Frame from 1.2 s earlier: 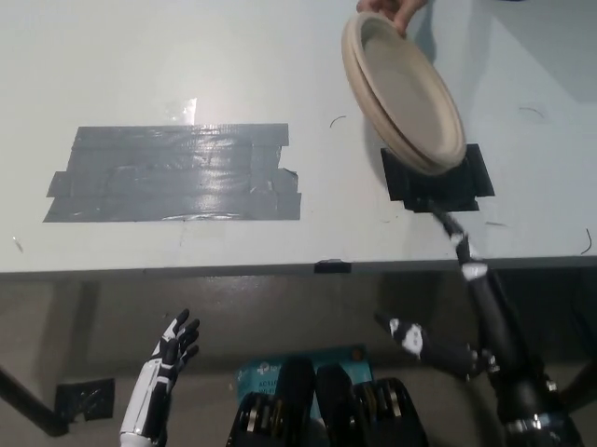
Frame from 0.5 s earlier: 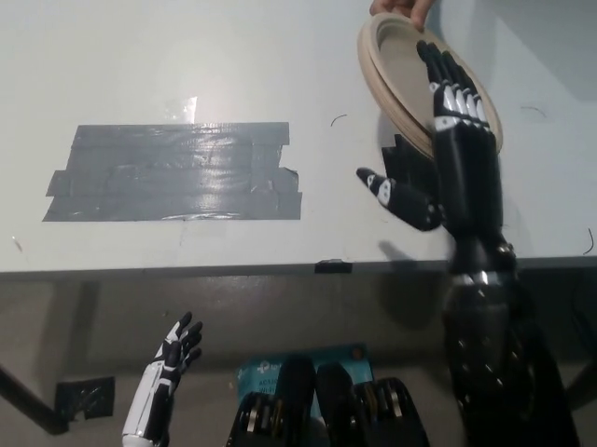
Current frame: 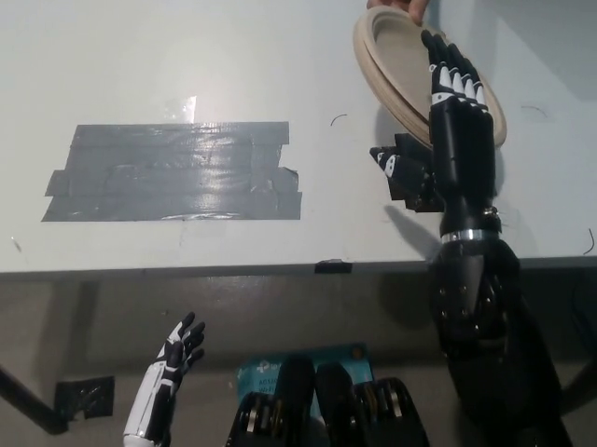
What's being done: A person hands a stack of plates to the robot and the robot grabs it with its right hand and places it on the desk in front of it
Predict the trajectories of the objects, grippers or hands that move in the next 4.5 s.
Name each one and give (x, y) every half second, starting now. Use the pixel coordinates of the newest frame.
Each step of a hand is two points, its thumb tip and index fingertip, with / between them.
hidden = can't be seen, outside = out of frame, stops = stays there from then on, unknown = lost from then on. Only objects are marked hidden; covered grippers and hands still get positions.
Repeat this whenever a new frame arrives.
stack of beige plates: (430, 81) (424, 91) (423, 85) (429, 56) (438, 55) (429, 117) (422, 146) (412, 147) stops
left robot hand: (178, 342)/(192, 313) (178, 340)/(193, 312) (179, 338)/(193, 309) (179, 334)/(194, 305) (178, 335)/(193, 306) (176, 335)/(191, 306) (175, 345)/(190, 316) (176, 355)/(190, 327) stops
right robot hand: (371, 151)/(424, 32) (395, 147)/(436, 45) (406, 130)/(441, 69) (421, 92)/(457, 78) (434, 83)/(471, 69) (432, 136)/(448, 114) (426, 170)/(438, 156) (410, 205)/(405, 138) (417, 207)/(414, 118) (424, 202)/(421, 100)
human hand: (415, 23)/(379, 15) (410, 30)/(374, 23) (408, 25)/(368, 26) (408, 13)/(362, 25) outside outside outside outside outside outside

